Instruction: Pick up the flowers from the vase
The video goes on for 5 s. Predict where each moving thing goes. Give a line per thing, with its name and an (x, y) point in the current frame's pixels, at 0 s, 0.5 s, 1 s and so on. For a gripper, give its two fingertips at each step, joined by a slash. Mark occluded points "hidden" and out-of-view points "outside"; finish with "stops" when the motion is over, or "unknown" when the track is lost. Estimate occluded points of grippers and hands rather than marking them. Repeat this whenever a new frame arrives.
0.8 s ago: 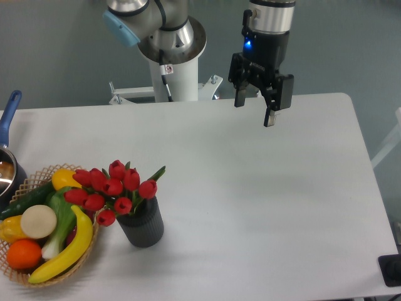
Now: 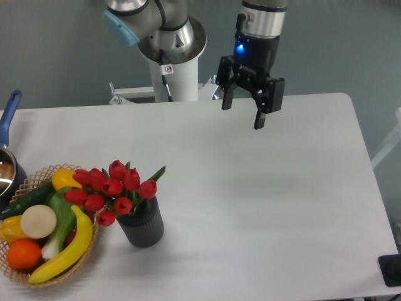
gripper: (257, 127)/(227, 109) (233, 139)/(199, 124) (222, 144)/(187, 128) (201, 155)/(168, 136) (184, 166)/(154, 146) (164, 176)/(136, 152) (153, 193)/(124, 168) (148, 200)/(120, 174) (140, 211)/(113, 184) (133, 211)/(115, 194) (126, 208)/(115, 197)

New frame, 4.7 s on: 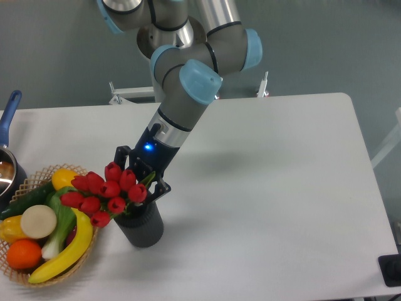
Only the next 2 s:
red tulip bouquet: (112, 198) (112, 192) (112, 186) (111, 174) (108, 161)
gripper: (129, 210)/(115, 196) (125, 208)/(114, 196) (129, 202)/(117, 190) (133, 199)/(118, 187) (125, 183)/(109, 170)

